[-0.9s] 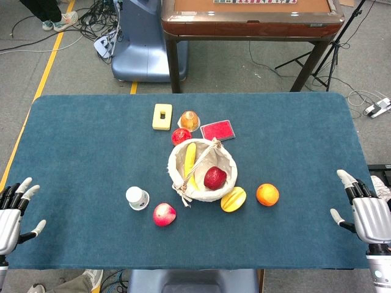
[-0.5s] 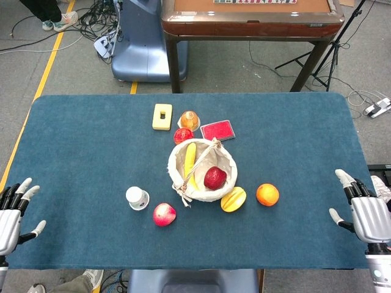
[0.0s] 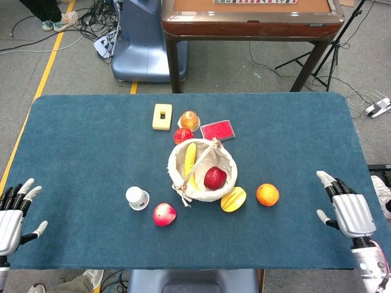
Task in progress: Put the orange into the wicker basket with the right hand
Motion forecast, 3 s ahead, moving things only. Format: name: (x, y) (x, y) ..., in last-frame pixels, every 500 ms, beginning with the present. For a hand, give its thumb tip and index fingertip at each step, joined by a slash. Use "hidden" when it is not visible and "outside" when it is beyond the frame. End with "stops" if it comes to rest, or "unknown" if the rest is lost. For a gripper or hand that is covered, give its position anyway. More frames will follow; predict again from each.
orange: (268, 195) (268, 195) (266, 194) (262, 181) (238, 175) (209, 175) (191, 178)
left robot hand: (46, 222)/(41, 187) (45, 223)/(39, 188) (44, 223)/(39, 189) (43, 223)/(38, 188) (42, 223)/(36, 188) (41, 223)/(34, 189) (40, 223)/(33, 189)
right robot hand: (318, 211)/(318, 173) (287, 211)/(277, 174) (270, 207)/(260, 180) (265, 194)/(256, 168) (248, 189)/(238, 158) (247, 186)/(237, 152) (263, 185)/(254, 152)

